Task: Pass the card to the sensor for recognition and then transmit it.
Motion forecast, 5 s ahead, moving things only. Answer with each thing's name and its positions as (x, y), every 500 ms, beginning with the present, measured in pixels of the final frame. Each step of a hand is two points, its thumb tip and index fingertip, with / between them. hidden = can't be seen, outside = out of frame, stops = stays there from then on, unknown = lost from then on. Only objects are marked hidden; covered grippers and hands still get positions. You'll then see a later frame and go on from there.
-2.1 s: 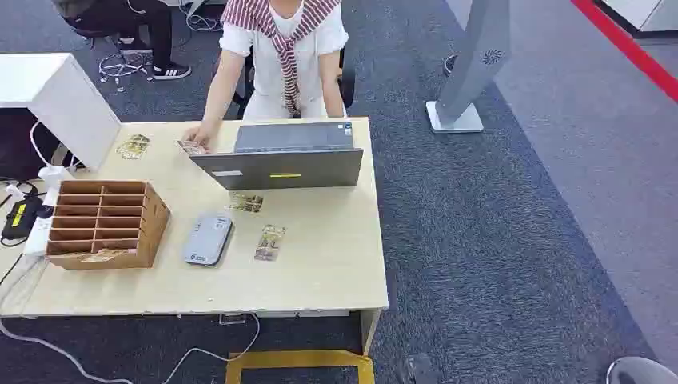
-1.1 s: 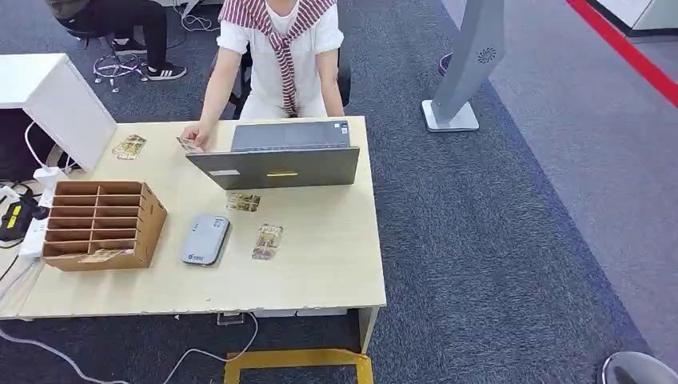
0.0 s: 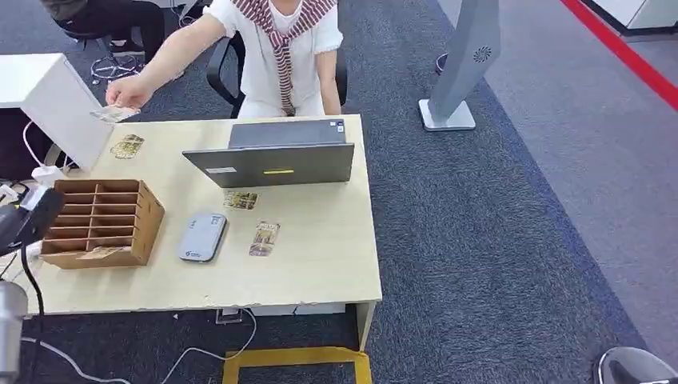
pale illustrated card: (114, 112) (71, 120) hidden (149, 171) (149, 165) (149, 160) (153, 162) (162, 177) (174, 198) (183, 224) hidden
dark gray laptop: (274, 154) (274, 154) (274, 154) (274, 154) (274, 154) (274, 154) (275, 153) (282, 148) (291, 141) stops
robot hand: outside outside (100, 179)/(65, 115) (149, 189)/(126, 120) (146, 178)/(130, 130) (143, 167)/(133, 141) (148, 165)/(141, 150) (162, 179)/(156, 166) (176, 200)/(170, 188) (186, 228)/(180, 216) (192, 234)/(186, 223)
seated person's hand: (110, 103)/(114, 109) (74, 120)/(76, 128) (67, 152)/(69, 160) (140, 158)/(132, 155) (140, 157)/(136, 158) (141, 156)/(141, 161) (161, 159)/(165, 173) (218, 163)/(214, 178) (218, 152)/(222, 168) (211, 146)/(205, 156) (219, 164)/(212, 172)

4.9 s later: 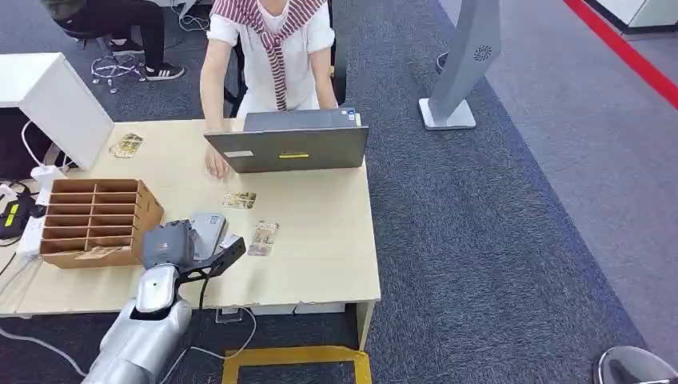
pale illustrated card: hidden hidden (125, 122) (121, 118) (134, 128) (140, 131) (144, 136) (149, 140) (155, 137) stops
dark illustrated card: (239, 199) (188, 159) (154, 142) stops
robot hand: (192, 234)/(186, 224) (192, 232)/(186, 222) (127, 126)/(118, 109) (122, 121)/(112, 104) (135, 132)/(127, 115) (139, 138)/(132, 117) (148, 153)/(133, 111) (150, 200)/(133, 137) (132, 266)/(124, 209) (106, 286)/(92, 228) (103, 286)/(86, 230)
seated person's hand: (226, 168)/(219, 177) (194, 147)/(181, 152) (167, 114)/(153, 115) outside (221, 103)/(224, 116) (139, 121)/(138, 133) (143, 128)/(135, 132) (154, 122)/(148, 119) (177, 108)/(171, 103) outside outside

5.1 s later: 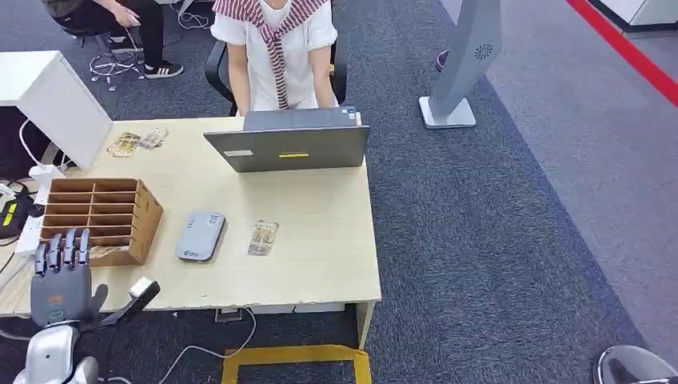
tan illustrated card: (95, 252) (95, 252) (95, 252) (95, 252) (95, 252) (102, 247) (102, 233) (102, 219) (106, 179) (111, 161) (102, 135)
robot hand: (104, 285)/(86, 229) (106, 275)/(85, 220) (105, 269)/(83, 213) (101, 267)/(79, 211) (99, 261)/(77, 211) (91, 251)/(85, 236) (90, 238)/(83, 223) (88, 224)/(80, 210) (87, 185)/(81, 172) (92, 165)/(93, 156) (87, 142)/(84, 127)
seated person's hand: outside outside outside outside outside outside outside outside (229, 111)/(226, 122) (142, 110)/(146, 125) (113, 110)/(105, 124)
background person's hand: (138, 16)/(136, 24) (134, 28)/(132, 36) (130, 36)/(129, 44) (128, 37)/(127, 45) (124, 39)/(122, 47) (125, 40)/(123, 48) stops

